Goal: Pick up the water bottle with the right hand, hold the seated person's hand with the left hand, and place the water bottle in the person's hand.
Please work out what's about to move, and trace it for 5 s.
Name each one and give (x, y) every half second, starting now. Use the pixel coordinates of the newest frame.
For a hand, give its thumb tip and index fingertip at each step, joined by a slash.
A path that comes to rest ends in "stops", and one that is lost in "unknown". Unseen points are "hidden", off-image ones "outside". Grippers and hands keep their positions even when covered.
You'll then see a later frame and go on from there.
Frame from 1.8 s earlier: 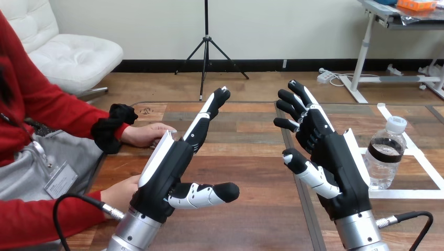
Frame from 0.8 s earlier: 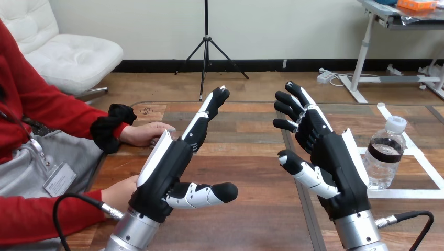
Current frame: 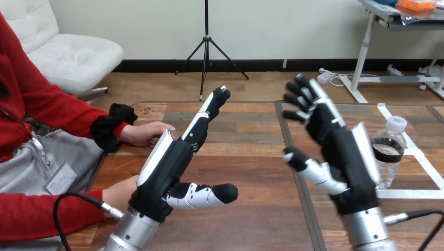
left robot hand: (235, 193)/(226, 89) (236, 190)/(227, 86) (236, 188)/(228, 84) (236, 189)/(227, 87) (236, 190)/(227, 88) (236, 191)/(228, 89) (233, 188)/(226, 87) (232, 187)/(225, 86) (229, 186)/(223, 85) (226, 188)/(221, 86) (224, 188)/(220, 85)
right robot hand: (287, 153)/(299, 77) (322, 140)/(340, 61) (354, 127)/(379, 47) (379, 120)/(410, 46) (395, 116)/(436, 52) (398, 114)/(437, 67) (395, 120)/(441, 87) (390, 131)/(436, 110) (387, 143)/(428, 129) (383, 149)/(424, 140) (373, 153)/(414, 145)
human hand (with ring) on the left: (160, 173)/(157, 182) (160, 173)/(157, 182) (160, 173)/(157, 182) (160, 173)/(157, 181) (160, 172)/(157, 180) (158, 171)/(155, 180) (159, 168)/(156, 177) (152, 160)/(151, 170) (147, 159)/(146, 169) (136, 163)/(137, 172) (72, 189)/(75, 199)
human hand (with black scrunchie) on the right: (175, 129)/(167, 139) (174, 129)/(166, 138) (173, 128)/(166, 138) (170, 131)/(162, 142) (155, 147)/(147, 161) (94, 178)/(113, 173) (107, 166)/(120, 162) (113, 157)/(122, 155) (112, 155)/(120, 154) (95, 158)/(107, 155) (40, 179)/(60, 182)

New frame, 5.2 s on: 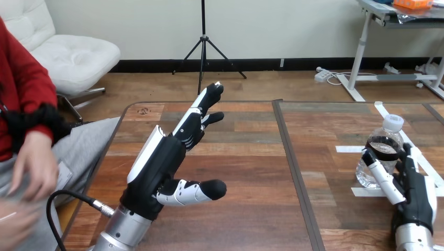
clear water bottle with black band: (384, 154) (384, 154) (383, 154) (380, 152) (377, 151) (377, 151) (377, 151) (372, 153) (366, 154) (362, 155) (361, 155)
left robot hand: (223, 188)/(220, 85) (223, 190)/(219, 86) (223, 191)/(219, 87) (223, 193)/(220, 86) (224, 195)/(220, 86) (225, 198)/(220, 86) (225, 201)/(220, 88) stops
right robot hand: (367, 154)/(407, 146) (362, 155)/(405, 149) (358, 155)/(403, 150) (356, 153)/(401, 149) (353, 151)/(399, 149) (352, 149)/(399, 146) (354, 147)/(401, 142) (357, 143)/(396, 138) (359, 138)/(390, 135) (361, 135)/(386, 133) (361, 133)/(386, 133)
human hand (with ring) on the left: (33, 206)/(38, 216) outside outside outside (161, 163)/(160, 173) (163, 165)/(160, 176) stops
human hand (with black scrunchie) on the right: (10, 193)/(33, 200) (4, 217)/(14, 229) (26, 214)/(28, 228) (92, 168)/(92, 182) (157, 122)/(156, 135) (168, 121)/(165, 131) stops

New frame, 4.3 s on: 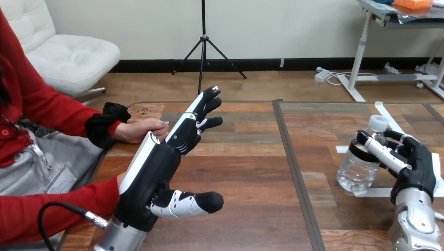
clear water bottle with black band: (363, 155) (362, 155) (360, 154) (356, 151) (342, 138) (327, 125) (311, 134) (302, 144) (300, 141) (291, 133) (283, 130)
left robot hand: (221, 201)/(218, 89) (222, 201)/(219, 88) (223, 200)/(219, 88) (225, 200)/(221, 87) (231, 199)/(224, 87) (236, 198)/(228, 86) (237, 201)/(227, 95) (227, 200)/(215, 97) (202, 197)/(194, 92) (178, 197)/(178, 95) (161, 199)/(166, 100)
right robot hand: (361, 135)/(386, 133) (361, 134)/(386, 133) (362, 132)/(386, 133) (359, 129)/(383, 129) (344, 117)/(369, 114) (328, 106)/(355, 99) (312, 115)/(338, 107) (304, 125)/(329, 114) (300, 125)/(327, 110) (293, 118)/(319, 96) (285, 117)/(311, 90)

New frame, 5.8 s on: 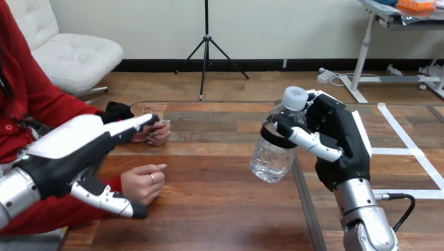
clear water bottle with black band: (278, 136) (276, 127) (275, 120) (274, 115) (275, 112) (274, 112) (274, 115) (278, 112) (280, 110) stops
left robot hand: (145, 211)/(157, 118) (133, 219)/(146, 134) (123, 229)/(138, 152) (119, 235)/(135, 164) (118, 232)/(134, 166) (115, 229)/(132, 171) (111, 223)/(132, 168) (109, 223)/(130, 168) (111, 227)/(128, 166) (113, 226)/(122, 159) (116, 224)/(118, 155)
right robot hand: (280, 126)/(304, 96) (279, 119)/(303, 84) (277, 113)/(302, 74) (276, 109)/(302, 69) (276, 106)/(302, 65) (275, 105)/(302, 63) (276, 107)/(304, 67) (281, 105)/(309, 64) (283, 103)/(312, 61) (284, 102)/(313, 59) (286, 100)/(316, 57)

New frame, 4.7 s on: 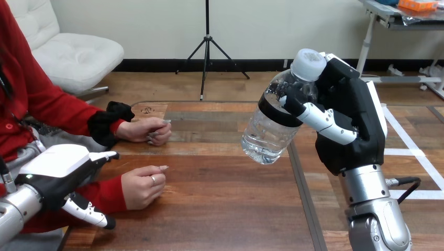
left robot hand: (113, 224)/(118, 156) (118, 224)/(117, 154) (123, 223)/(121, 155) (125, 222)/(129, 159) (126, 220)/(136, 163) (128, 218)/(144, 166) (128, 218)/(142, 168) (128, 218)/(141, 169) (128, 218)/(141, 170) (128, 220)/(142, 173) (128, 225)/(143, 177)
human hand (with ring) on the left: (168, 168)/(163, 179) (169, 168)/(164, 180) (171, 170)/(165, 180) (175, 172)/(168, 182) (179, 174)/(171, 183) (182, 175)/(174, 184) (181, 176)/(173, 184) (180, 176)/(173, 185) (180, 177)/(173, 186) (181, 179)/(173, 187) (180, 183)/(173, 192)

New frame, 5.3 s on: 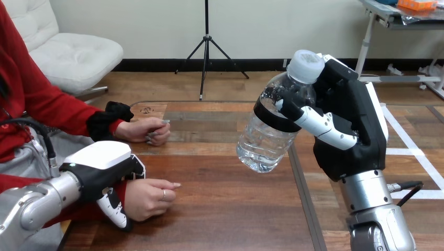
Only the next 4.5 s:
clear water bottle with black band: (277, 113) (274, 116) (272, 119) (269, 119) (266, 119) (257, 127) (246, 137) (238, 140) (231, 143) (227, 145)
left robot hand: (128, 227)/(143, 179) (128, 232)/(144, 182) (131, 233)/(146, 182) (134, 228)/(148, 177) (137, 223)/(151, 172) (142, 228)/(157, 174) (146, 230)/(163, 173) (151, 223)/(169, 164) (156, 216)/(174, 156) (160, 212)/(178, 150)
right robot hand: (280, 105)/(312, 60) (277, 107)/(307, 62) (275, 110)/(303, 67) (271, 111)/(299, 68) (268, 112)/(296, 69) (258, 119)/(285, 78) (247, 128)/(271, 92) (239, 132)/(262, 95) (231, 136)/(253, 97) (227, 139)/(248, 98)
human hand (with ring) on the left: (180, 185)/(173, 195) (180, 190)/(172, 200) (182, 190)/(174, 199) (185, 186)/(181, 196) (187, 182)/(187, 193) (195, 178)/(207, 204) (198, 171)/(216, 211) (202, 162)/(224, 199) (205, 152)/(232, 187) (207, 147)/(237, 180)

